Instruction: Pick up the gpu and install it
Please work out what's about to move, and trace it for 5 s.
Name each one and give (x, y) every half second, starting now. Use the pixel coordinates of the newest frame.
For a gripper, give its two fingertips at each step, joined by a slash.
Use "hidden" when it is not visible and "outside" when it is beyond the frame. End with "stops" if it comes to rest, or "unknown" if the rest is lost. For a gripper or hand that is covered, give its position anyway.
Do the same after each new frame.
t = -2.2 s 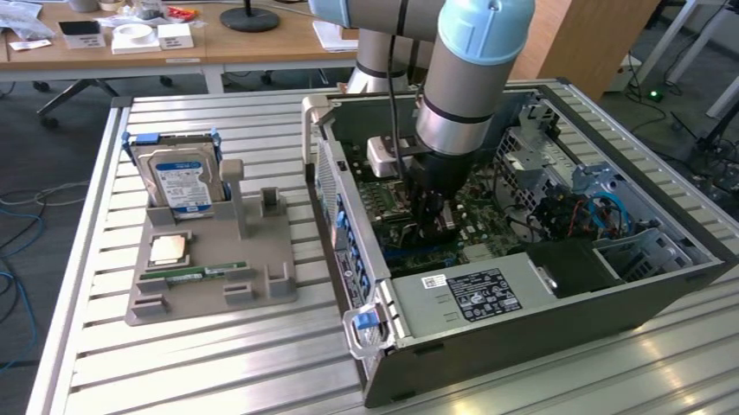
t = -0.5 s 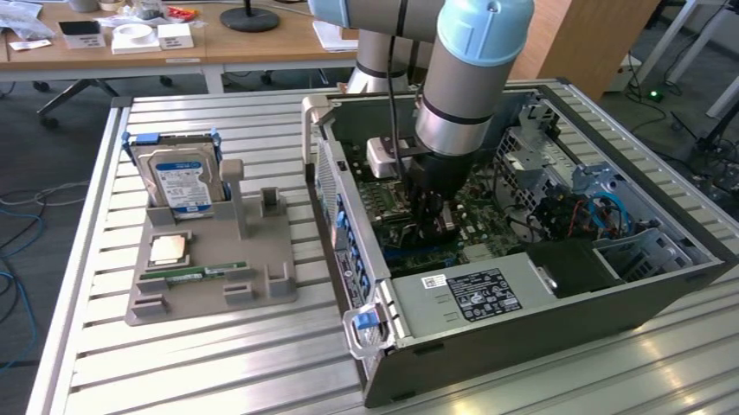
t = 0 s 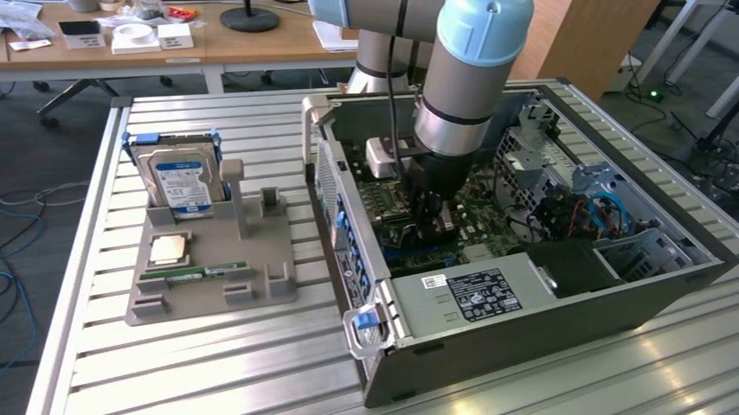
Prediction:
gripper: (413, 230)/(417, 239) (411, 224)/(419, 244) (410, 221)/(421, 246) (411, 219)/(421, 245) (412, 215)/(423, 241) (414, 209)/(425, 235) (416, 200)/(428, 227) (418, 192)/(431, 218) (421, 183)/(434, 210) (423, 176)/(436, 202) (425, 170)/(438, 197)

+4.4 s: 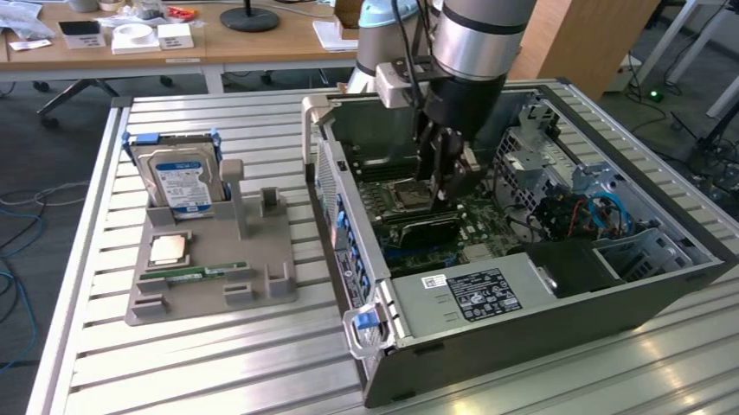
gripper: (423, 177)/(436, 204) (425, 171)/(438, 198) (425, 170)/(439, 196) (426, 168)/(439, 195) (426, 168)/(439, 195) (426, 168)/(439, 195) (426, 168)/(439, 195) (427, 171)/(438, 193) (430, 179)/(434, 187) stops

